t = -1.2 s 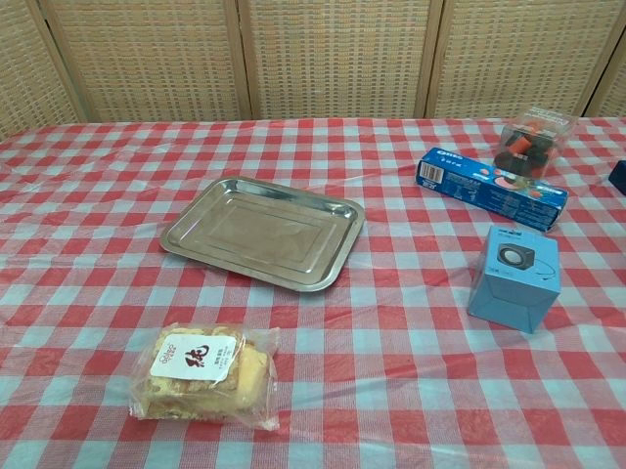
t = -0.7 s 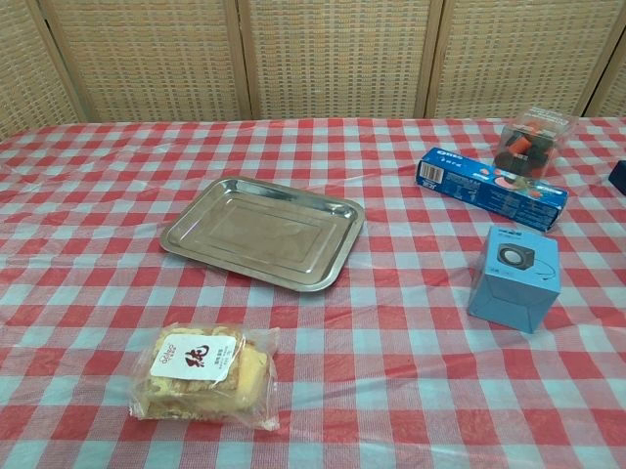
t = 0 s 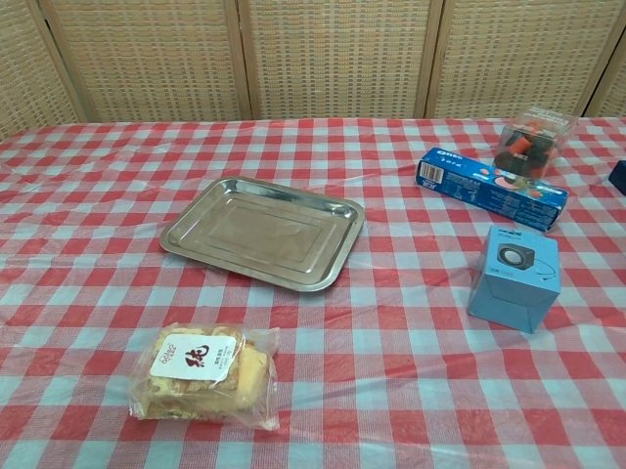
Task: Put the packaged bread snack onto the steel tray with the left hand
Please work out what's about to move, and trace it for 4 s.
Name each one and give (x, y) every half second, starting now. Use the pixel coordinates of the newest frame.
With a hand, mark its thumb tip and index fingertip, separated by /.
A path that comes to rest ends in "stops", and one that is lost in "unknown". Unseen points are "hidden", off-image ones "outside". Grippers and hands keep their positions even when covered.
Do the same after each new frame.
packaged bread snack: (204, 374) (204, 374) (204, 374) (204, 374) (210, 370) (216, 318) (224, 222) (249, 175) (267, 197)
left robot hand: outside outside (77, 379)/(192, 258) (149, 406)/(256, 291) (187, 402)/(262, 313) (210, 338)/(248, 289) (216, 239)/(248, 196) (243, 187)/(272, 152) (263, 208)/(291, 175)

